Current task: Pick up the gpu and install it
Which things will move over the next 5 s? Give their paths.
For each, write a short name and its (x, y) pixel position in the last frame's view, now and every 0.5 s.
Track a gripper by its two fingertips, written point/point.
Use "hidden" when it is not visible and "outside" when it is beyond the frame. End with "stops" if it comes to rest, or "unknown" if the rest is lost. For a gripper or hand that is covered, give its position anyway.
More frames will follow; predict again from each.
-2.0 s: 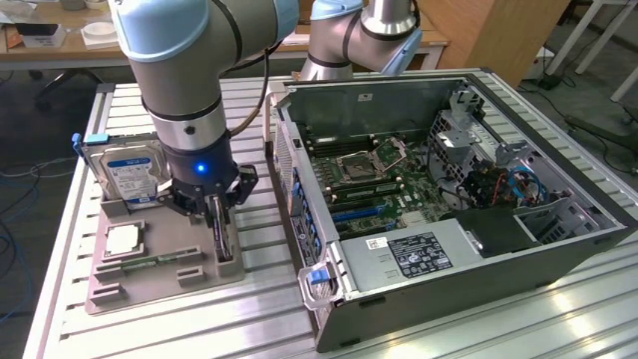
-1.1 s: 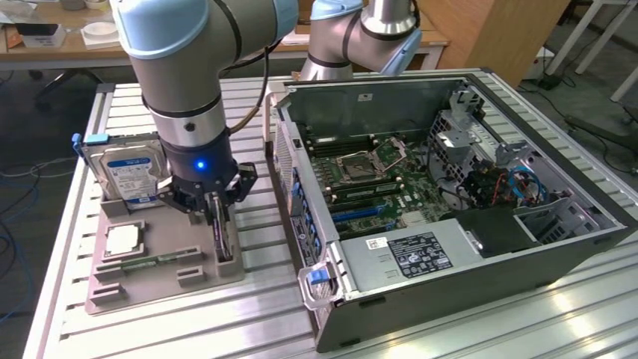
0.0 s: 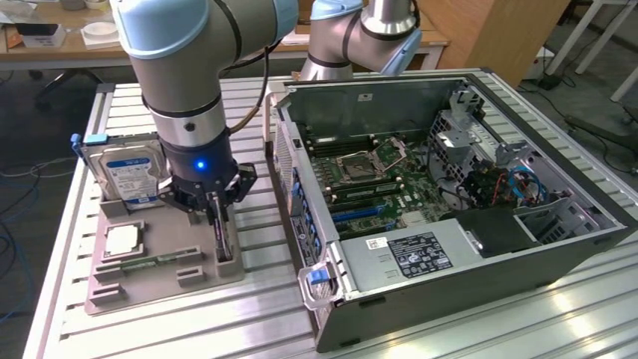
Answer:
graphics card: (221, 227) (221, 227) (221, 227) (221, 225) (220, 223) (220, 221) (219, 219) (219, 217) (218, 215) stops
gripper: (225, 220)/(214, 223) (225, 220)/(214, 223) (225, 220)/(214, 222) (224, 219)/(214, 222) (224, 217)/(213, 219) (223, 214)/(213, 217) (223, 212)/(212, 215) (223, 211)/(212, 213) (223, 209)/(212, 211) stops

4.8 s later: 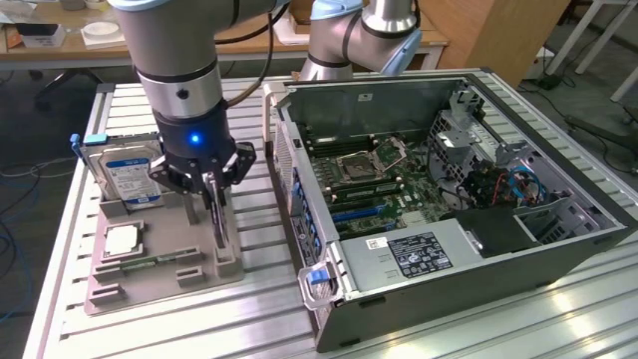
graphics card: (218, 211) (217, 209) (217, 207) (216, 205) (216, 204) (216, 202) (216, 200) (216, 198) (215, 196) stops
gripper: (222, 205)/(211, 207) (222, 203)/(210, 206) (221, 202)/(210, 204) (221, 201)/(210, 203) (221, 199)/(209, 201) (221, 197)/(209, 200) (220, 195)/(209, 198) (220, 193)/(208, 196) (220, 191)/(208, 194) stops

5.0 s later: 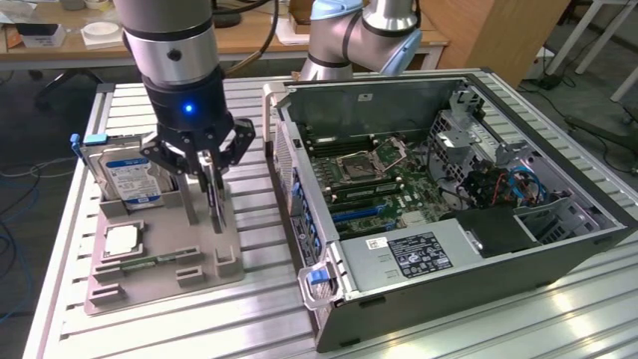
graphics card: (214, 192) (214, 191) (214, 190) (214, 188) (214, 187) (213, 185) (213, 184) (213, 182) (212, 180) stops
gripper: (219, 188)/(207, 190) (219, 187)/(207, 189) (219, 186)/(207, 188) (218, 185)/(206, 187) (218, 183)/(206, 186) (218, 182)/(206, 184) (218, 181)/(206, 183) (218, 179)/(205, 182) stops

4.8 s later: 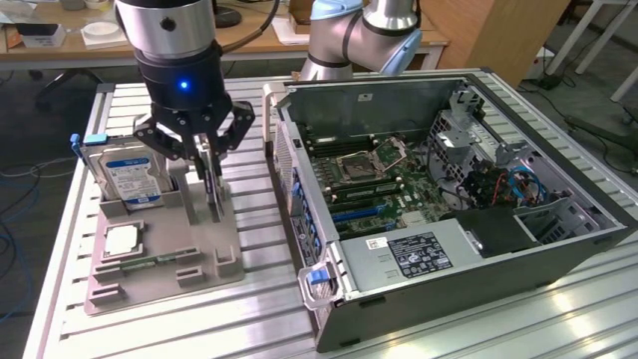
graphics card: (211, 177) (211, 176) (211, 174) (210, 173) (210, 171) (210, 169) (209, 168) (209, 166) (209, 164) stops
gripper: (217, 176)/(204, 178) (217, 174)/(204, 177) (216, 173)/(204, 175) (216, 171)/(204, 173) (216, 169)/(203, 172) (216, 168)/(203, 170) (215, 167)/(203, 169) (215, 165)/(202, 167) (215, 163)/(202, 165) stops

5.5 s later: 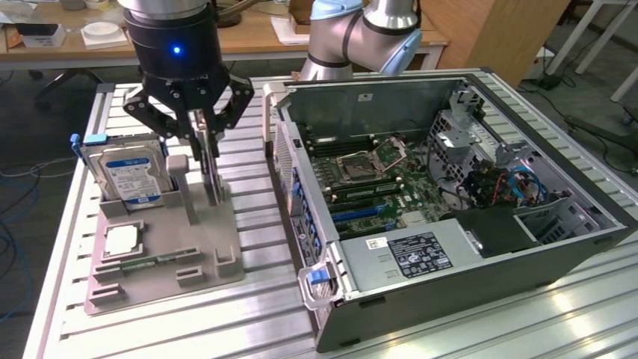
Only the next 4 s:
graphics card: (207, 158) (207, 155) (207, 153) (206, 151) (206, 149) (205, 147) (205, 144) stops
gripper: (214, 158)/(201, 160) (213, 156)/(200, 158) (213, 153)/(200, 156) (213, 151)/(199, 154) (212, 150)/(199, 152) (212, 148)/(199, 150) (212, 146)/(198, 148) stops

